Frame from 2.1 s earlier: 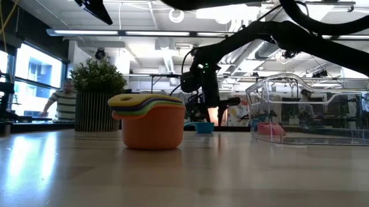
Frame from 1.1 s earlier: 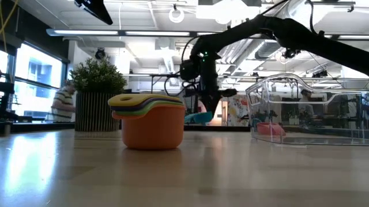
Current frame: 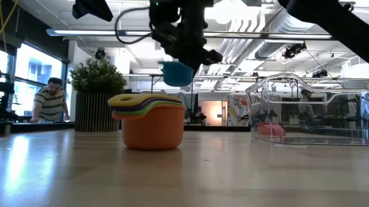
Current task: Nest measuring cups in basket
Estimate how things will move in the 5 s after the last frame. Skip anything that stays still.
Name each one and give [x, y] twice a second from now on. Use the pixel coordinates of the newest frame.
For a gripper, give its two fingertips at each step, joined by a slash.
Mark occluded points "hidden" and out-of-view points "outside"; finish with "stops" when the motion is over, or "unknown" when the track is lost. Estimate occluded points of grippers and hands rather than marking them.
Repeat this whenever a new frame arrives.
teal measuring cup: [177, 74] [155, 50] [148, 48] [149, 69] [151, 85] [151, 94] [151, 103] [150, 106] stops
robot's left gripper: [111, 21]/[112, 19] [108, 10]/[109, 7] outside outside outside outside outside outside outside [110, 11]/[111, 7] [121, 16]/[124, 13]
robot's right gripper: [188, 81]/[188, 81] [171, 66]/[171, 67] [166, 63]/[166, 63] [169, 83]/[169, 83] [171, 96]/[171, 96] [170, 96]/[173, 97] [170, 91]/[178, 93] [188, 60]/[194, 62] [198, 43]/[202, 45] [216, 39]/[219, 40] [229, 49]/[232, 50]

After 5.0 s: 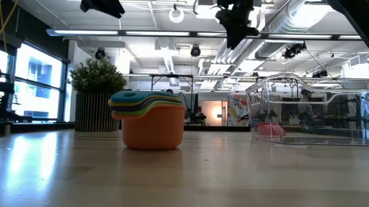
red measuring cup: [270, 129] [270, 129] [270, 129] [270, 129] [270, 129] [269, 129] [251, 118] [235, 97] [222, 81] [210, 70] [196, 53]
robot's right gripper: [229, 48]/[231, 50] [249, 75]/[254, 76] [267, 105]/[273, 105] [270, 123]/[276, 123] [271, 128]/[276, 127] [275, 126]/[275, 126] [257, 114]/[257, 114] [240, 94]/[240, 94] [226, 79]/[226, 79] [218, 71]/[218, 71] [209, 58]/[209, 58]

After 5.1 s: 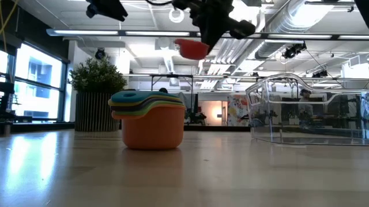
red measuring cup: [193, 49] [154, 16] [134, 18] [141, 50] [153, 81] [152, 81] [151, 88] [149, 96] [148, 100] stops
robot's left gripper: [124, 19]/[126, 16] [127, 10]/[128, 3] [127, 7]/outside [127, 7]/outside [127, 8]/outside [124, 10]/[125, 3] [124, 10]/[125, 3] [124, 10]/[125, 2] [123, 4]/outside outside outside
robot's right gripper: [205, 54]/[205, 54] [168, 22]/[168, 22] [150, 29]/[150, 29] [161, 64]/[161, 64] [172, 88]/[172, 88] [172, 90]/[173, 90] [168, 88]/[174, 91] [151, 56]/[160, 62] [208, 35]/[215, 39] [253, 21]/[257, 26] outside

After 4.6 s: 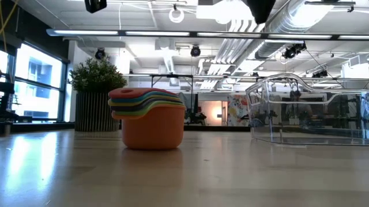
robot's left gripper: outside outside outside outside outside outside outside outside [126, 7]/outside stops
robot's right gripper: [258, 17]/[262, 23] outside outside outside outside outside outside outside outside outside outside

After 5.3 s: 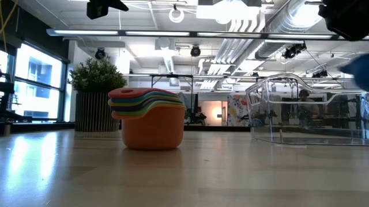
dark blue measuring cup: [366, 72] [259, 17] [187, 17] [154, 39] [147, 58] [146, 71] [145, 83] [145, 94] stops
robot's left gripper: [127, 9]/[129, 0] [128, 9]/[129, 0] [119, 8]/[118, 0] [112, 2]/outside [108, 3]/outside [107, 5]/outside [107, 5]/outside [107, 5]/outside outside outside outside
robot's right gripper: outside [268, 39]/[268, 39] [193, 26]/[193, 26] [171, 47]/[171, 47] [168, 66]/[168, 66] [164, 84]/[164, 84] [168, 90]/[168, 90] [162, 87]/[171, 91] [155, 66]/[167, 71] [137, 29]/[148, 36] [137, 29]/[148, 36]

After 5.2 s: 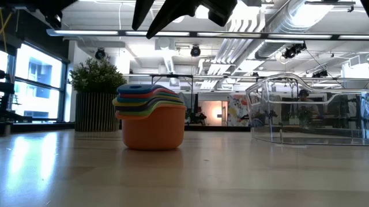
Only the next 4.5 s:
robot's left gripper: outside [93, 28]/[90, 22] [99, 58]/[97, 54] [99, 61]/[98, 58] stops
robot's right gripper: [137, 29]/[147, 36] [136, 27]/[147, 34] [136, 27]/[147, 35] [136, 27]/[147, 35] [127, 2]/[138, 11] outside outside outside/[159, 6] [147, 16]/[174, 28] [130, 38]/[180, 61]

